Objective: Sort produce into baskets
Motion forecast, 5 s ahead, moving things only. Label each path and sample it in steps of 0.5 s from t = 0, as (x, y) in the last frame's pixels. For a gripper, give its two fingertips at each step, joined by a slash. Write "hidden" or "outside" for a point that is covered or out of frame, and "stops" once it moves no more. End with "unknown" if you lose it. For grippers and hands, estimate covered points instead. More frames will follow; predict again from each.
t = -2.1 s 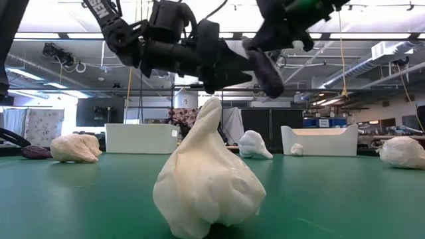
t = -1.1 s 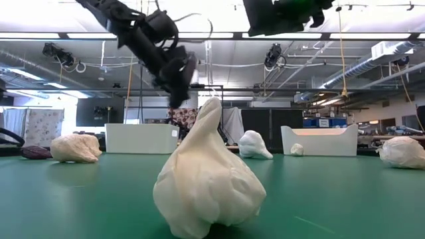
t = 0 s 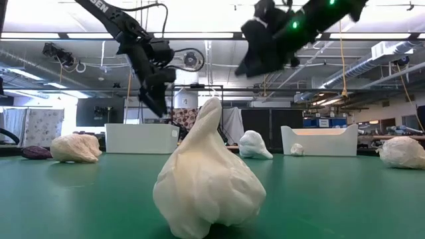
dark purple eggplant: hidden hidden hidden (137, 131) (129, 145) (142, 147) (137, 146) (135, 146) (135, 143) (136, 147) (139, 147)
white plastic basket: (142, 139) (142, 139) (141, 135) (138, 125) (132, 128) (132, 128) (132, 128) (131, 127) (128, 125) (116, 137) (118, 137)
robot's left gripper: (163, 117)/(167, 114) (186, 118)/(189, 114) (196, 122)/(198, 123) (203, 146)/(209, 149) (199, 152)/(203, 155) (199, 153)/(200, 153) (162, 122)/(162, 123) (140, 117)/(141, 122) (130, 114)/(132, 120) (124, 122)/(127, 126) (137, 126)/(139, 128)
robot's right gripper: (236, 75)/(247, 78) (236, 115)/(248, 117) (230, 116)/(241, 119) (229, 117)/(240, 120) (230, 118)/(240, 122) (229, 119)/(240, 122) (232, 122)/(243, 125) stops

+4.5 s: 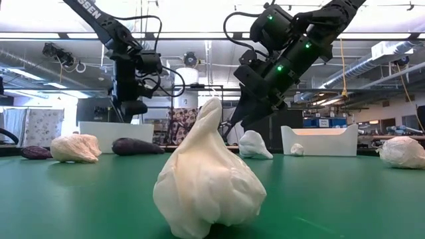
dark purple eggplant: (136, 147) (139, 147) (141, 147) (141, 147) (141, 145) (140, 142) (146, 134) (156, 119) hidden hidden hidden
white garlic bulb: (254, 145) (254, 145) (254, 145) (254, 145) (254, 145) (254, 145) (254, 145) (260, 145) (274, 145) (280, 145) (280, 145)
robot's left gripper: (124, 122)/(127, 126) (137, 126)/(139, 128) (171, 111)/(172, 110) (176, 136)/(176, 137) (173, 148)/(173, 150) (168, 154)/(168, 156) (177, 144)/(177, 145) (179, 104)/(179, 104) (137, 116)/(139, 119) (147, 138)/(149, 140) (160, 136)/(158, 140)
robot's right gripper: (232, 122)/(242, 126) (232, 122)/(241, 126) (231, 122)/(241, 126) (231, 122)/(241, 126) (231, 122)/(241, 126) (231, 122)/(241, 127) (231, 122)/(241, 127) (238, 128)/(247, 132) (238, 128)/(247, 132) (230, 120)/(239, 126) (230, 120)/(238, 125)

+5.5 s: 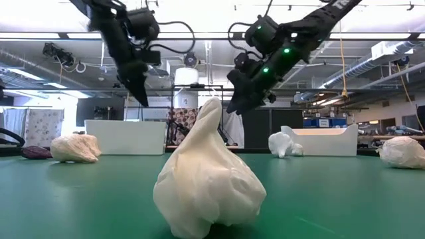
small dark purple vegetable: hidden hidden hidden (200, 95) (191, 99) (176, 106) (160, 113) hidden hidden hidden hidden
robot's left gripper: (146, 106)/(147, 107) (127, 132)/(127, 133) (123, 134)/(124, 136) (162, 112)/(163, 111) (186, 81)/(187, 71) (187, 77)/(188, 70) (159, 110)/(160, 109) (142, 116)/(146, 117) (153, 105)/(157, 103) (169, 85)/(166, 80) (162, 101)/(156, 97)
robot's right gripper: (227, 113)/(236, 115) (214, 136)/(222, 137) (215, 153)/(221, 154) (208, 121)/(209, 121) (189, 81)/(192, 80) (189, 79)/(192, 78) (208, 94)/(217, 91) (211, 119)/(220, 118) (191, 126)/(200, 132) (191, 142)/(204, 144) (185, 172)/(198, 168)

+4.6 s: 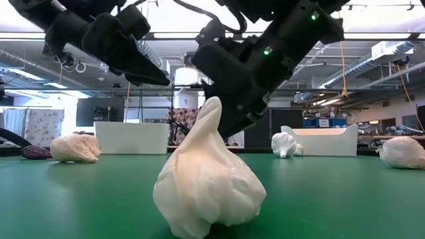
small purple vegetable: hidden hidden (173, 144) (171, 134) (163, 128) (161, 126) (160, 123) hidden hidden hidden hidden
robot's left gripper: (169, 83)/(165, 78) (160, 112)/(153, 110) (161, 130)/(153, 125) (165, 129)/(162, 130) (163, 132)/(155, 137) (164, 132)/(162, 133) (158, 124)/(161, 124) (149, 113)/(152, 113) (132, 118)/(141, 120) (68, 122)/(65, 120) (30, 155)/(25, 157)
robot's right gripper: (192, 147)/(205, 148) (186, 169)/(196, 166) (187, 143)/(188, 142) (177, 141)/(178, 140) (174, 132)/(174, 132) (171, 135)/(173, 133) (179, 154)/(194, 149) (179, 156)/(193, 150) (178, 156)/(192, 150) (176, 158)/(188, 152) (167, 153)/(179, 147)

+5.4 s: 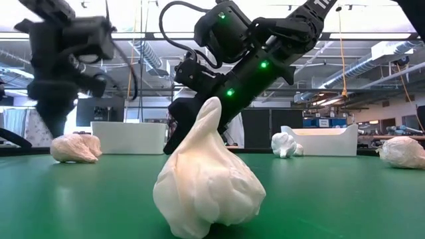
white garlic bulb: (284, 145) (284, 145) (284, 145) (284, 145) (284, 145) (284, 145) (259, 122) (235, 99) (219, 81) (217, 69) (201, 60)
small purple vegetable: (61, 137) (126, 86) hidden hidden hidden hidden hidden hidden hidden hidden hidden
robot's left gripper: (60, 144)/(60, 145) (118, 90)/(119, 90) (122, 103)/(126, 105) (128, 102)/(134, 105) (153, 107)/(157, 107) (163, 92)/(164, 90) (169, 91)/(171, 90) (189, 96)/(192, 103) (202, 82)/(202, 89) (213, 63)/(211, 65) (213, 59)/(212, 61)
robot's right gripper: (166, 151)/(178, 146) (164, 152)/(176, 147) (190, 128)/(201, 122) (241, 104)/(249, 97) (281, 118)/(288, 112) (280, 135)/(288, 135) (280, 144)/(284, 144) (226, 97)/(231, 104) (214, 67)/(218, 79) (212, 54)/(215, 68) (211, 50)/(214, 66)

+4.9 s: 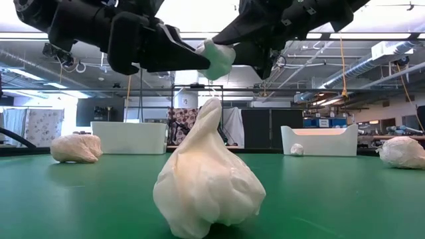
white garlic bulb: (215, 59) (144, 62) (101, 63) hidden hidden hidden hidden hidden hidden hidden hidden
small garlic bulb: (90, 146) (90, 146) (90, 146) (90, 146) (90, 146) (90, 146) (90, 146) (90, 146) (89, 146) (89, 119) (92, 84)
robot's left gripper: (214, 58)/(212, 60) (179, 69)/(179, 69) (28, 63)/(12, 50) outside outside (26, 26)/outside (107, 68)/(111, 63) (97, 120)/(101, 123) (88, 146)/(92, 148) (84, 124)/(85, 126) (52, 69)/(43, 63)
robot's right gripper: (211, 49)/(214, 64) (229, 88)/(239, 100) (226, 91)/(237, 104) (225, 91)/(235, 103) (222, 84)/(232, 99) (221, 82)/(231, 97) (221, 83)/(231, 98) (222, 84)/(232, 98) (222, 84)/(232, 98) (223, 87)/(233, 101) (224, 88)/(233, 101)

